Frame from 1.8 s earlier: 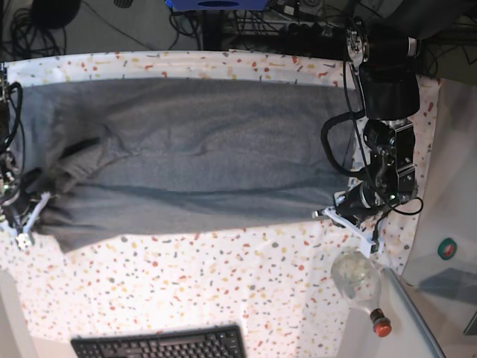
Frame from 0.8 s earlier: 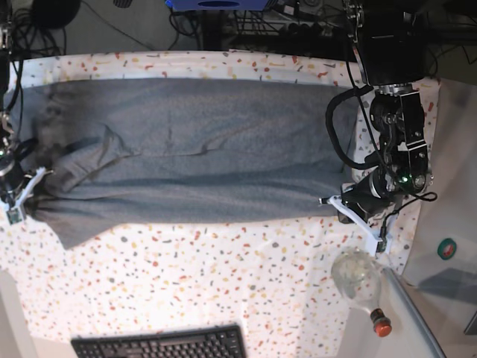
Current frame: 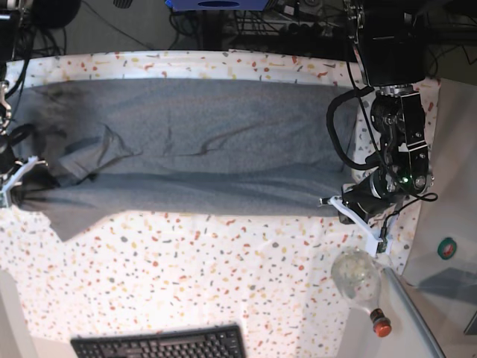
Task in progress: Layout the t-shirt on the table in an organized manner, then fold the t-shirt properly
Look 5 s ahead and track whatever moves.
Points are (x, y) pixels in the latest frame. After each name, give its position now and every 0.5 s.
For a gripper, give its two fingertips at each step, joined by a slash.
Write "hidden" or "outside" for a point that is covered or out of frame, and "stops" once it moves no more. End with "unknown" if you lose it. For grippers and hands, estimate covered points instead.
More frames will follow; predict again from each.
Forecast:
grey t-shirt: (180, 148) (183, 133) (185, 129) stops
robot's left gripper: (345, 219)/(344, 219) (353, 174)/(351, 174) (351, 166)/(350, 166) (370, 164)/(344, 164) (345, 168)/(345, 168) (338, 141)/(337, 141) (398, 142)/(398, 142) (443, 122)/(443, 122) (433, 86)/(433, 86) (436, 97)/(436, 97) (419, 107)/(419, 108)
robot's right gripper: (16, 207)/(15, 207) (16, 178)/(15, 178) (23, 161)/(22, 161) (12, 175)/outside (6, 190)/(5, 190) (7, 174)/(7, 174) (62, 243)/(37, 240) (79, 227)/(57, 220) (66, 220)/(65, 219) (54, 178)/(52, 178) (73, 144)/(63, 143)

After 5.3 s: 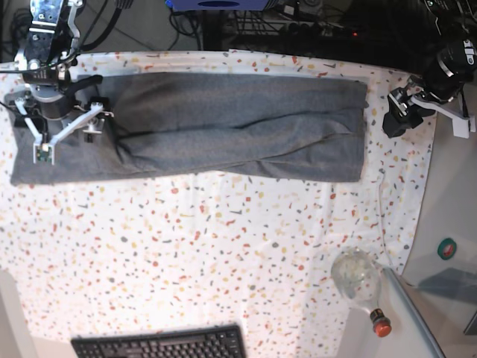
grey t-shirt: (186, 126) (190, 126) (206, 128) (192, 128) (165, 128) stops
robot's left gripper: (420, 115)/(392, 132) (371, 133)/(342, 145) (353, 139)/(351, 140) (319, 144)/(316, 144) (220, 141)/(217, 141) (217, 150)/(214, 150) (208, 142)/(205, 142) (208, 144)/(205, 143) (200, 146)/(182, 142) (149, 146)/(130, 139) (357, 157)/(357, 157)
robot's right gripper: (85, 147)/(46, 141) (84, 149)/(45, 143) (84, 148)/(45, 142) (84, 149)/(45, 143) (84, 149)/(45, 143) (86, 147)/(48, 141) (86, 153)/(48, 147) (86, 153)/(48, 147) (86, 153)/(48, 147) (39, 161)/(5, 147) (16, 157)/outside

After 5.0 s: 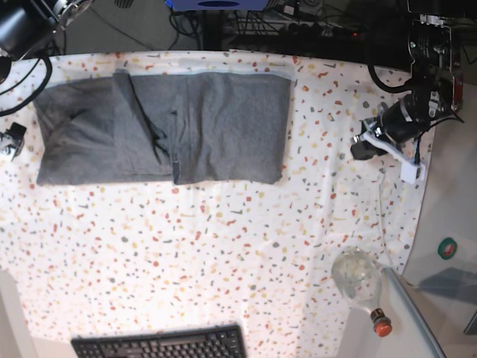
grey t-shirt: (162, 128) (162, 128) (162, 128) (158, 128) (148, 129) (138, 130) (156, 132) (170, 132) (174, 132) stops
robot's left gripper: (357, 157)/(357, 157) (313, 129)/(313, 129) (287, 137)/(287, 137) (286, 139)/(285, 139) (263, 140)/(263, 139) (244, 146)/(244, 146) (238, 143)/(238, 143) (238, 143)/(238, 143) (238, 143)/(238, 143) (240, 143)/(240, 143) (297, 130)/(297, 130)
robot's right gripper: (16, 157)/outside (42, 142)/(16, 131) (58, 153)/(33, 141) (70, 153)/(45, 140) (66, 147)/(56, 143) (50, 160)/(49, 160) (120, 169)/(117, 169) (159, 168)/(156, 168) (183, 154)/(181, 155) (186, 147)/(183, 148) (191, 149)/(188, 150)

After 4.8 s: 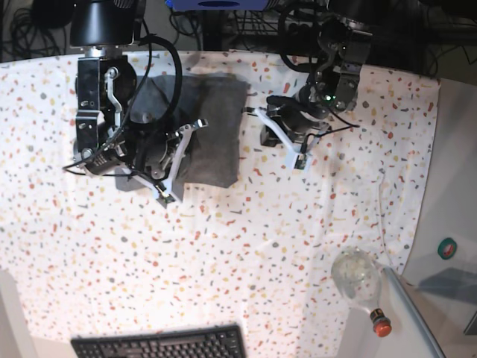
grey t-shirt: (177, 131) (177, 130) (177, 130) (177, 129) (176, 128) (176, 128) (176, 128) (176, 128) (179, 126) (207, 131) (183, 136)
robot's left gripper: (268, 142)/(268, 142) (351, 119)/(351, 119) (371, 127)/(371, 127) (399, 138)/(399, 138) (404, 127)/(404, 127) (380, 129)/(380, 129) (286, 147)/(256, 142) (248, 138)/(215, 135) (230, 136)/(223, 136) (235, 169)/(232, 165) (158, 182)/(158, 176)
robot's right gripper: (189, 152)/(187, 152) (204, 141)/(183, 148) (241, 139)/(215, 152) (213, 185)/(203, 189) (211, 161)/(211, 161) (242, 173)/(242, 173) (107, 185)/(107, 185) (66, 175)/(66, 175) (24, 174)/(24, 174) (21, 157)/(21, 157) (28, 138)/(28, 138)

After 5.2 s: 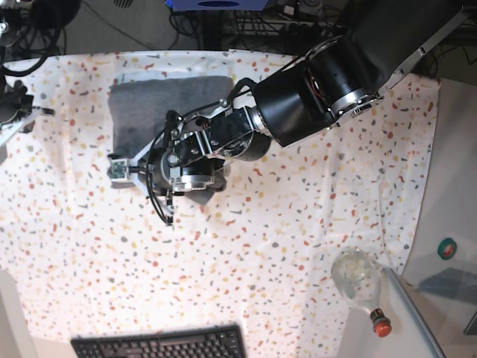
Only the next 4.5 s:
robot's left gripper: (154, 183)/(154, 178) (150, 188)/(149, 182) (133, 218)/(131, 168) (245, 223)/(245, 223) (423, 134)/(423, 134) (424, 130)/(424, 130) (406, 121)/(406, 121) (336, 58)/(335, 58) outside outside
robot's right gripper: (28, 134)/(28, 134) (29, 136)/(29, 136) (29, 138)/(29, 138) (54, 137)/(54, 137) (132, 133)/(132, 133) (132, 112)/(132, 112) (124, 112)/(124, 112) (47, 43)/(47, 43) outside outside

